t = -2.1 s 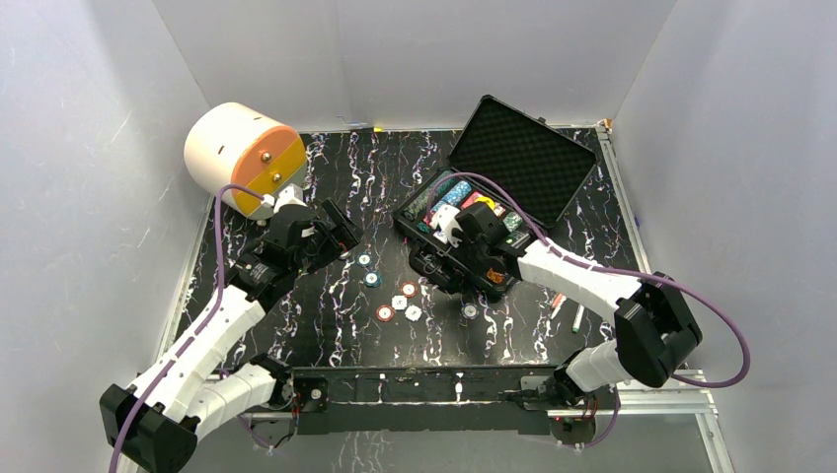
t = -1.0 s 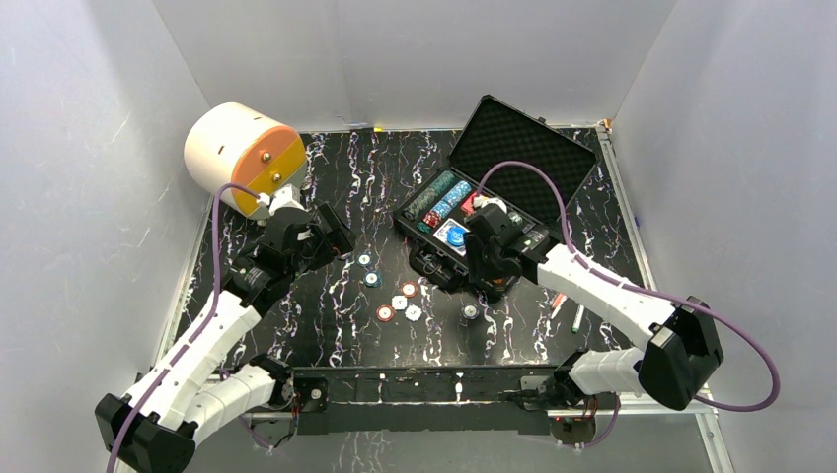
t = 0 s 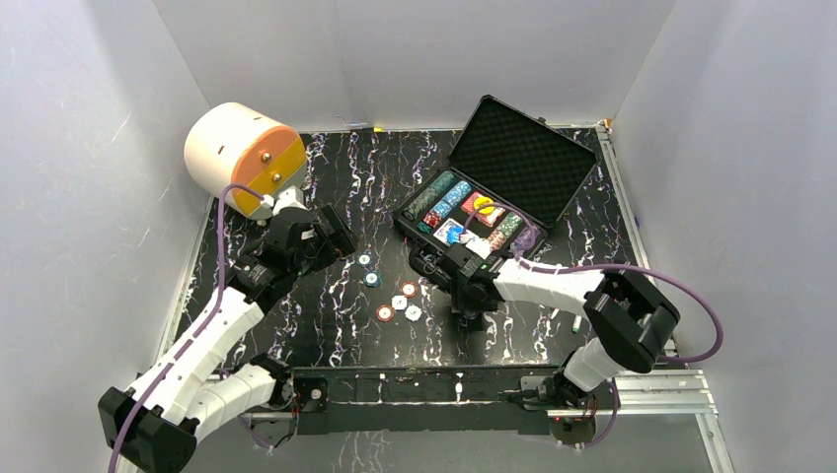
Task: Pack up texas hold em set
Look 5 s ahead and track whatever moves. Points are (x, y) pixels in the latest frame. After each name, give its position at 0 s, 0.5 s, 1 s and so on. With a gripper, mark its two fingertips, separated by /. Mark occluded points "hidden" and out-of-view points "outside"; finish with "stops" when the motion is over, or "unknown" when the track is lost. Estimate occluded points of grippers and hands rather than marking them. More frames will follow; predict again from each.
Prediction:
dark blue poker chip: hidden hidden (456, 309) (435, 294) hidden hidden hidden (401, 236) (407, 235) (407, 235) hidden
robot's left gripper: (326, 253)/(357, 239) (328, 254)/(360, 239) (363, 284)/(390, 272) (396, 305)/(415, 299) (407, 292)/(417, 290) (412, 288)/(413, 288) (411, 276)/(411, 276) (401, 237)/(401, 237) (404, 240)/(404, 240) (394, 238)/(404, 243) (365, 246)/(387, 245)
robot's right gripper: (460, 309)/(481, 308) (461, 308)/(477, 307) (448, 303)/(464, 304) (424, 283)/(438, 289) (413, 281)/(426, 288) (409, 280)/(421, 288) (417, 253)/(442, 261) (423, 231)/(441, 226) (411, 231)/(413, 230) (425, 228)/(425, 228) (484, 234)/(484, 234)

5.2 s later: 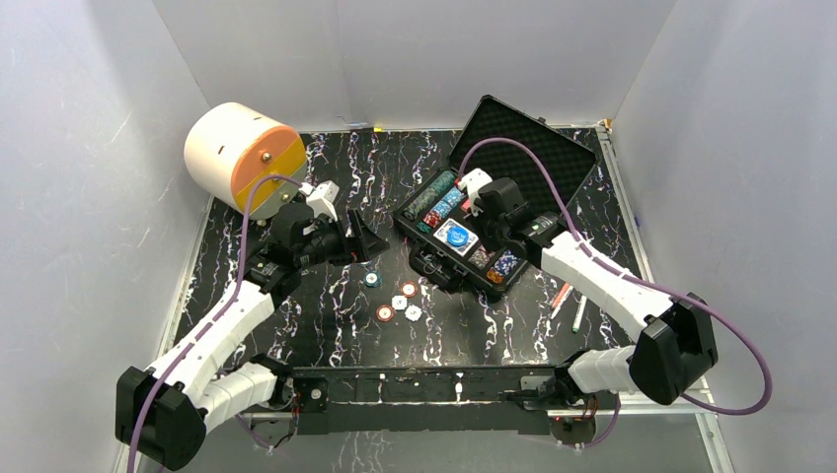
robot's left gripper: (365, 246)/(387, 245) (364, 248)/(386, 246) (364, 248)/(386, 246) (364, 249)/(386, 247) (364, 249)/(386, 247) (363, 250)/(386, 248) (363, 250)/(385, 248) (363, 251)/(385, 249) (359, 255)/(382, 252) (327, 265)/(355, 254) (309, 268)/(339, 253)
robot's right gripper: (485, 234)/(485, 234) (489, 243)/(489, 243) (487, 245)/(487, 245) (485, 246)/(485, 246) (485, 252)/(488, 250) (485, 252)/(494, 245) (484, 247)/(485, 247) (486, 249)/(486, 249) (472, 231)/(484, 225) (410, 281)/(427, 271) (406, 322)/(427, 308)

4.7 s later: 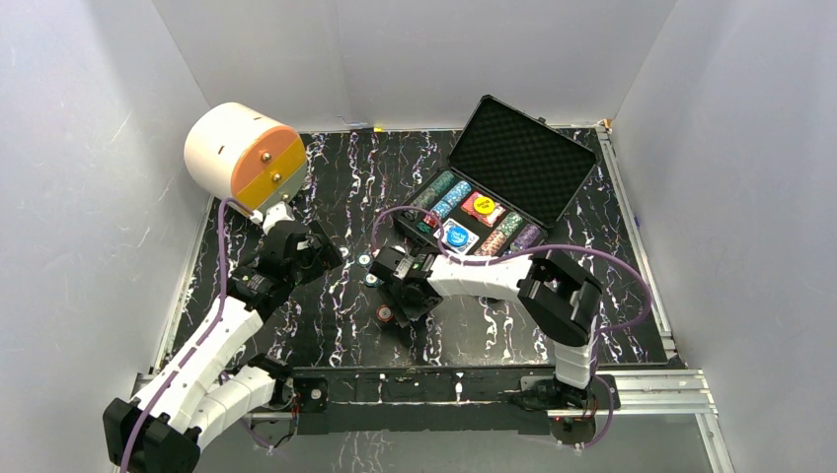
white poker chip: hidden (413, 315) (413, 315) hidden hidden hidden hidden (412, 278) (410, 266) (412, 244) (416, 239)
robot's left gripper: (309, 267)/(339, 253) (309, 268)/(338, 253) (315, 275)/(345, 259) (322, 285)/(352, 268) (351, 286)/(374, 276) (388, 290)/(401, 286) (402, 280)/(408, 279) (405, 278)/(406, 278) (401, 260)/(401, 260) (409, 247)/(409, 247) (401, 245)/(408, 250)
robot's right gripper: (406, 322)/(427, 308) (404, 317)/(420, 307) (404, 317)/(420, 307) (409, 312)/(423, 305) (410, 284)/(426, 281) (408, 278)/(423, 283) (406, 273)/(418, 282) (404, 271)/(416, 281) (418, 247)/(438, 250) (414, 245)/(417, 241) (421, 240)/(421, 240)

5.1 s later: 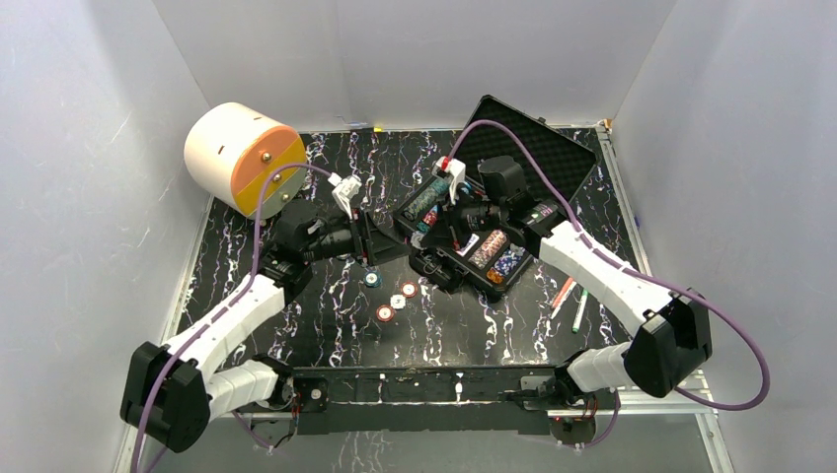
robot's left gripper: (400, 244)/(408, 249) (373, 243)/(392, 245) (372, 248)/(391, 249) (372, 248)/(391, 249) (371, 250)/(391, 251) (371, 250)/(391, 251) (370, 250)/(390, 251) (365, 249)/(386, 249) (313, 258)/(341, 245) (283, 260)/(314, 240) (280, 262)/(312, 241)
robot's right gripper: (422, 240)/(422, 240) (506, 227)/(506, 227) (518, 243)/(518, 243) (518, 244)/(519, 244) (516, 247)/(519, 245) (511, 247)/(511, 247) (516, 242)/(516, 242) (501, 230)/(511, 224) (405, 257)/(428, 245) (384, 292)/(412, 289) (391, 298)/(409, 298)

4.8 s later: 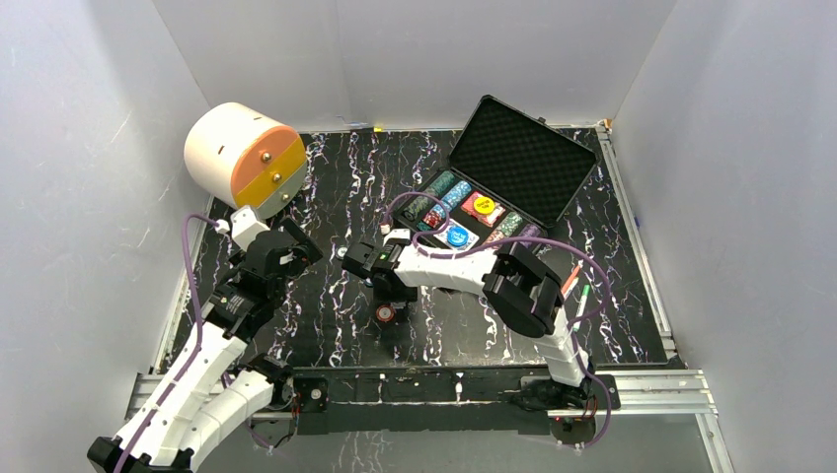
white poker chip: (398, 302) (398, 302) (399, 301) (405, 293) (400, 281) (398, 273) (403, 264) (408, 254) hidden hidden hidden
robot's left gripper: (280, 262)/(312, 241) (279, 262)/(311, 241) (300, 278)/(332, 260) (352, 300)/(372, 292) (382, 288)/(390, 282) (390, 279)/(390, 278) (391, 267)/(391, 267) (401, 250)/(401, 250) (402, 251)/(402, 251) (372, 246)/(390, 246) (367, 248)/(387, 248)
robot's right gripper: (389, 298)/(410, 298) (390, 298)/(408, 298) (394, 297)/(410, 297) (399, 284)/(416, 286) (391, 275)/(406, 281) (388, 270)/(401, 278) (391, 251)/(421, 257) (407, 242)/(415, 231) (408, 245)/(408, 245) (469, 221)/(469, 221) (517, 239)/(517, 239)

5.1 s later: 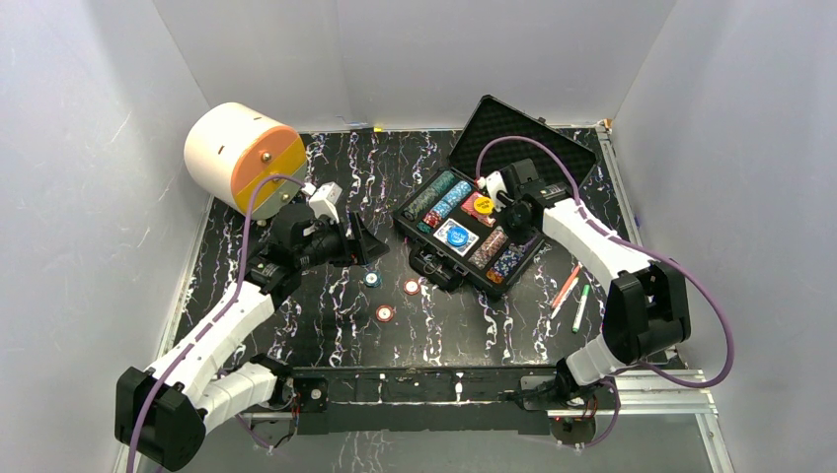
robot's left gripper: (367, 248)/(387, 248) (367, 248)/(387, 248) (366, 251)/(386, 251) (367, 251)/(386, 251) (367, 252)/(386, 251) (367, 252)/(386, 251) (366, 253)/(386, 252) (348, 255)/(371, 250) (301, 259)/(332, 243) (286, 260)/(318, 241) (287, 261)/(319, 242)
robot's right gripper: (518, 240)/(518, 240) (519, 239)/(519, 239) (516, 232)/(516, 232) (516, 239)/(516, 239) (516, 244)/(517, 243) (512, 250)/(512, 250) (517, 245)/(517, 245) (493, 224)/(504, 219) (399, 278)/(423, 266) (390, 301)/(414, 290) (397, 290)/(417, 283)

